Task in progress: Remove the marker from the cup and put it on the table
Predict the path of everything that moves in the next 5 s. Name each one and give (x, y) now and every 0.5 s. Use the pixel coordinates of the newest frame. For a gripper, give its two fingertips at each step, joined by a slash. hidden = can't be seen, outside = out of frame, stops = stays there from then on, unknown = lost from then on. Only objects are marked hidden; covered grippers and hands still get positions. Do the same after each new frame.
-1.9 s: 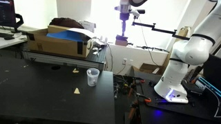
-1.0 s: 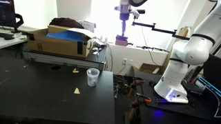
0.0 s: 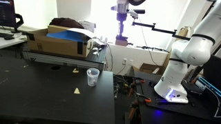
gripper: (119, 33)/(120, 38) (115, 36)/(117, 40) (110, 39)/(112, 43) (107, 44)/(109, 48) (103, 47)/(104, 51) (98, 52)/(99, 56) (96, 53)/(94, 58) (95, 54)/(93, 59) (96, 56)/(93, 60) (96, 60)/(94, 64) (96, 63)/(94, 67)

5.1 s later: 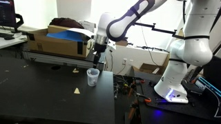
gripper: (96, 63)/(94, 68) (95, 67)/(93, 72) (92, 66)/(90, 70) (93, 69)/(92, 72) (96, 72)/(95, 76) (94, 72)/(93, 76) (94, 72)/(93, 75) (94, 70)/(92, 73) (93, 69)/(91, 72) stops

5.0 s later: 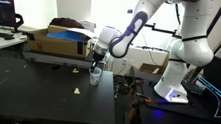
white marker with black cap: (95, 77) (96, 76) (97, 74) (97, 70) (97, 67) (95, 67) (96, 77) (99, 81) (98, 81) (93, 83) (90, 82)
gripper: (92, 70)/(91, 72) (93, 70)/(92, 71) (95, 67)/(94, 69) (95, 64)/(94, 65) (95, 58)/(94, 59) (93, 58)/(92, 59) (93, 69)/(93, 71) (95, 73)/(95, 75) (92, 75)/(92, 77) (86, 78)/(86, 80) (83, 77)/(83, 79)

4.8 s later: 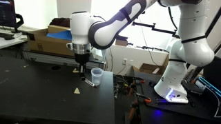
white marker with black cap: (90, 83) (90, 81) (87, 81) (83, 84) (80, 91) stops
gripper: (83, 78)/(83, 80) (83, 76)/(82, 78) (79, 75)/(79, 77) (77, 78)/(77, 80) (77, 81)/(77, 85) (76, 77)/(76, 85) (77, 69)/(75, 77) (85, 60)/(83, 67) (96, 55)/(95, 61) (102, 56)/(104, 61) (105, 57)/(107, 62)

